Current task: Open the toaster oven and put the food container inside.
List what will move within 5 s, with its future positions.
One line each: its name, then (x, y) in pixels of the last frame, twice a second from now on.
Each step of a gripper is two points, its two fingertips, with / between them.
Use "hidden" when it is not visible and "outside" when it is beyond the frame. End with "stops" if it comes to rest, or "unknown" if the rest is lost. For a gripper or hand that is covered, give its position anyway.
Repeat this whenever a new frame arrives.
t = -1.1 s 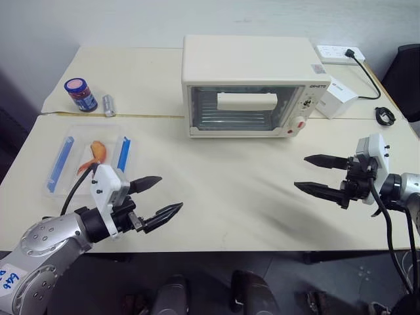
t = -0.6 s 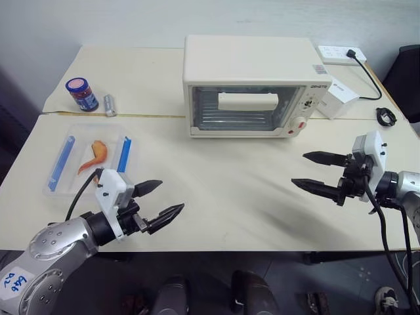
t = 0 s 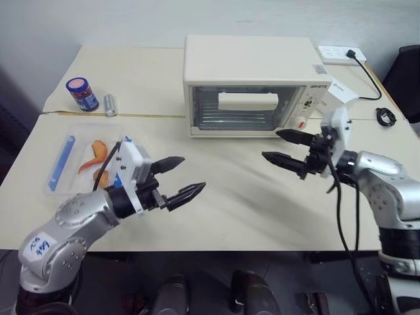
glass toaster oven door with white handle: (244, 109) (242, 114) (239, 123) (238, 135) (240, 158) stops
clear food container with blue clips: (91, 161) (91, 161) (91, 161) (91, 161) (91, 161) (91, 161) (91, 161) (91, 161) (91, 161) (91, 163) (101, 163)
left gripper: (185, 158)/(206, 183) (182, 121)/(198, 144) (175, 87)/(185, 98) (199, 118)/(201, 121) (206, 165)/(209, 167) (197, 168)/(199, 170) (83, 147)/(114, 140) (64, 169)/(64, 162) (74, 183)/(77, 175) (82, 192)/(84, 187) (77, 184)/(80, 180)
right gripper: (276, 133)/(261, 154) (270, 121)/(253, 139) (261, 130)/(245, 150) (260, 141)/(246, 161) (299, 166)/(288, 192) (281, 136)/(274, 167) (251, 131)/(255, 162) (241, 139)/(245, 171) (250, 143)/(251, 175) (259, 140)/(258, 174) (272, 148)/(272, 179)

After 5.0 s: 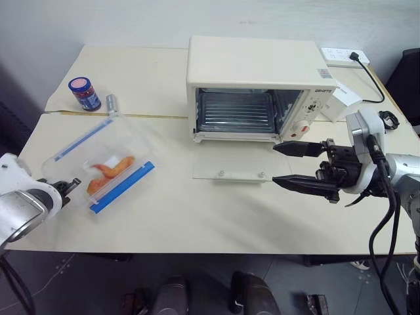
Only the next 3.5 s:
clear food container with blue clips: (101, 163) (188, 158) (223, 151) (235, 156) (232, 153) (235, 142) (233, 110) (235, 110)
left gripper: (77, 184)/(80, 180) (151, 158)/(154, 156) (189, 133)/(192, 130) (200, 121)/(203, 118) (183, 151)/(186, 149) (199, 170)/(201, 169) (199, 122)/(201, 119) (167, 127)/(169, 127)
right gripper: (272, 148)/(272, 179) (291, 159)/(287, 188) (299, 164)/(291, 192) (297, 169)/(287, 195) (265, 181)/(260, 197) (244, 171)/(241, 175) (245, 132)/(242, 135) (264, 169)/(261, 173)

